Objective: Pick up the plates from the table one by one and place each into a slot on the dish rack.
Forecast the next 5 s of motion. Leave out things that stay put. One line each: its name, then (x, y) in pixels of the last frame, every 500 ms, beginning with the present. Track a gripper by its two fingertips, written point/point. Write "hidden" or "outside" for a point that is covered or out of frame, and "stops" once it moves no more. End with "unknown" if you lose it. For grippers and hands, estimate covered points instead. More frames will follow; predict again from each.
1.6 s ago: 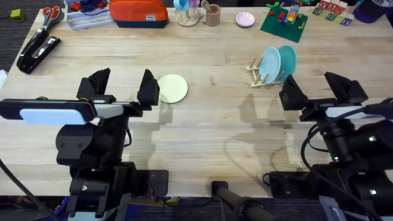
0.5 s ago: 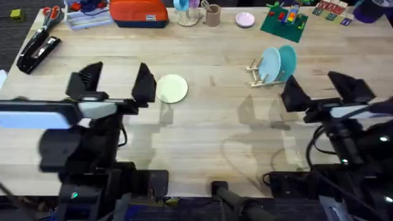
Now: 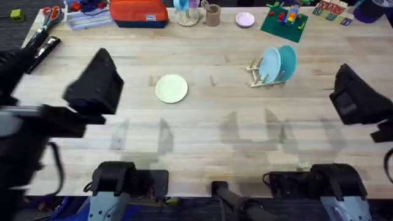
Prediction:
left gripper: (35, 47)/(103, 48) (63, 47)/(112, 44) (89, 47)/(122, 41) (102, 50)/(132, 46) (108, 54)/(127, 51) (114, 57)/(123, 56) (126, 66)/(129, 65) (145, 79)/(147, 78) (151, 82)/(153, 81) (157, 85)/(159, 84) (161, 87)/(163, 87)
right gripper: (345, 64)/(392, 62) (339, 53)/(375, 55) (333, 44)/(359, 48) (326, 43)/(352, 41) (326, 43)/(352, 41) (326, 43)/(352, 41) (326, 43)/(352, 41) (326, 43)/(352, 41) (326, 43)/(352, 41) (326, 43)/(352, 41) (320, 43)/(347, 43)

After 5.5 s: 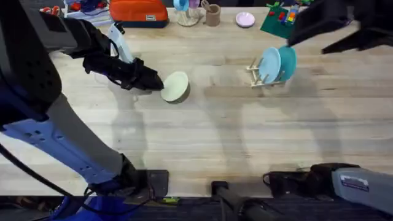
pale yellow-green plate: (174, 86) (174, 86) (174, 86) (174, 86) (174, 86) (173, 86) (180, 87) (208, 66) (263, 51) (298, 42) (302, 41)
left gripper: (161, 87)/(163, 87) (161, 87)/(163, 87) (161, 87)/(163, 87) (161, 87)/(163, 87) (161, 87)/(163, 87) (160, 86)/(161, 85) (153, 80)/(155, 80) (142, 77)/(144, 76) (137, 86)/(140, 85) (129, 92)/(144, 90) (122, 94)/(151, 91)
right gripper: (289, 44)/(322, 51) (243, 62)/(274, 68) (196, 79)/(225, 84) (168, 82)/(194, 89) (167, 81)/(187, 86) (176, 82)/(181, 83) (182, 83)/(186, 83) (209, 63)/(213, 63) (264, 47)/(269, 49) (299, 38)/(304, 40) (303, 37)/(308, 39)

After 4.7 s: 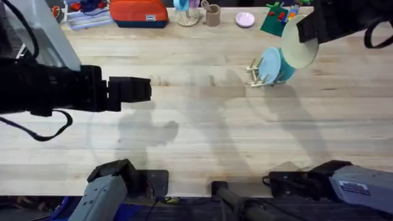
pale yellow-green plate: (300, 42) (304, 41) (315, 39) (313, 37) (311, 35) (298, 41) (291, 48) (287, 51) (286, 52) (288, 53) (285, 58)
left gripper: (122, 93)/(150, 90) (123, 95)/(152, 93) (124, 100)/(154, 99) stops
right gripper: (300, 37)/(305, 39) (305, 37)/(310, 39) (316, 34)/(320, 36) (314, 31)/(319, 33) (312, 29)/(316, 31) (299, 37)/(303, 38) (292, 44)/(296, 45) (288, 47)/(292, 48) (287, 48)/(291, 48) (288, 48)/(292, 49) (284, 53)/(288, 53)

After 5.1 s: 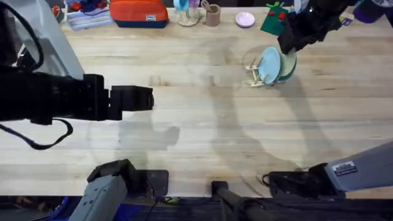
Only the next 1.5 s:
pale yellow-green plate: (284, 59) (281, 65) (277, 65) (277, 66)

